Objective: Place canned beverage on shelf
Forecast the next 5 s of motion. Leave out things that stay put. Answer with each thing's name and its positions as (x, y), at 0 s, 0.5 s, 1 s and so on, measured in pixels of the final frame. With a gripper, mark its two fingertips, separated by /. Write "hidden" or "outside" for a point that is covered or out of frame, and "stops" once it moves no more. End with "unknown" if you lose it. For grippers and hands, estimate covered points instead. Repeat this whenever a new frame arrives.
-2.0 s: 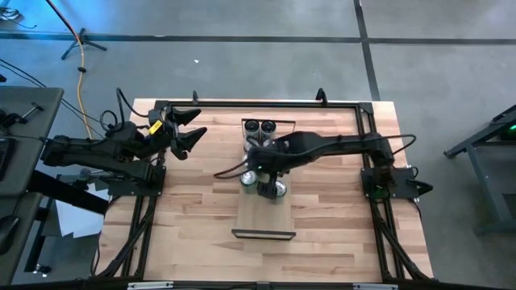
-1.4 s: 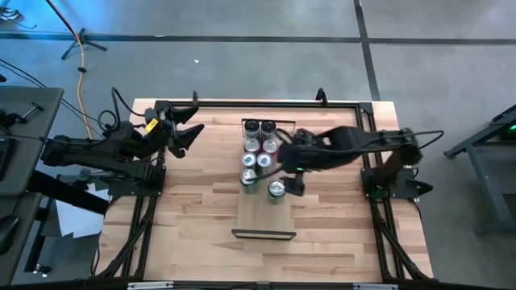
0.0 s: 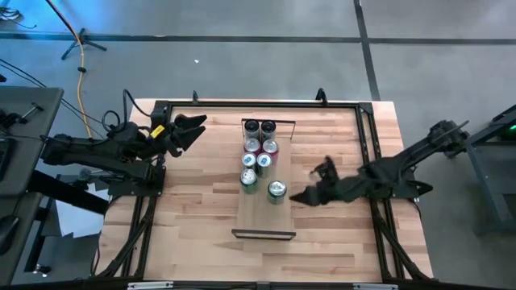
green beverage can: (277, 192) (277, 192) (277, 192) (277, 192) (276, 191) (273, 190) (273, 190) (273, 190) (273, 189) (272, 185) (272, 182)
robot's right gripper: (290, 196)/(297, 194) (295, 212)/(296, 212) (287, 209)/(287, 209) (284, 201)/(284, 201) (283, 199)/(283, 199) (275, 199)/(275, 199) (273, 201)/(273, 201) (277, 209)/(277, 209) (277, 200)/(277, 200) (275, 194)/(275, 194) (278, 199)/(278, 199)

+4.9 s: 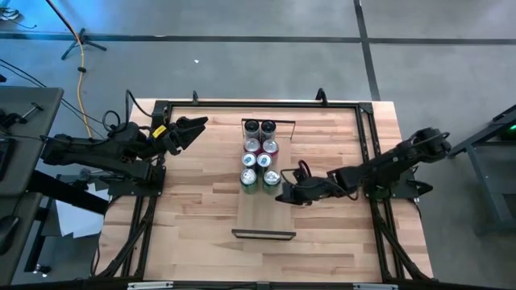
robot's left gripper: (208, 119)/(205, 126) (210, 124)/(206, 133) (212, 134)/(207, 147) (212, 130)/(212, 141) (209, 131)/(208, 144) (201, 123)/(199, 136) (205, 123)/(205, 140) (202, 142)/(201, 149) (202, 144)/(202, 144) (192, 140)/(192, 140) (191, 148)/(191, 148)
robot's right gripper: (275, 198)/(275, 198) (281, 191)/(281, 191) (280, 186)/(280, 186) (277, 184)/(277, 184) (279, 182)/(279, 182) (300, 146)/(300, 146) (306, 148)/(306, 148) (307, 149)/(307, 149) (308, 149)/(308, 149) (317, 145)/(317, 145) (322, 144)/(322, 144)

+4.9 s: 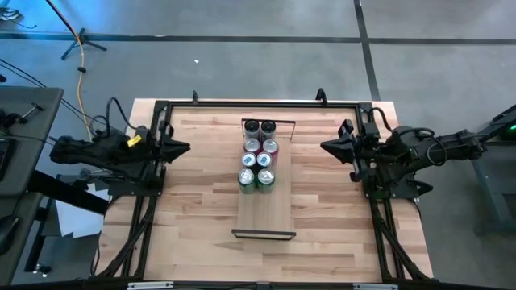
robot's left gripper: (190, 145)/(190, 145) (191, 156)/(191, 156) (193, 159)/(193, 159) (195, 157)/(195, 157) (195, 157)/(195, 157) (195, 157)/(195, 157) (196, 158)/(196, 158) (196, 158)/(196, 158) (196, 162)/(196, 162) (200, 167)/(200, 167) (202, 169)/(202, 169)
robot's right gripper: (322, 144)/(322, 144) (322, 144)/(322, 144) (324, 146)/(324, 146) (328, 154)/(328, 154) (339, 151)/(339, 151) (333, 156)/(333, 156) (324, 161)/(324, 161) stops

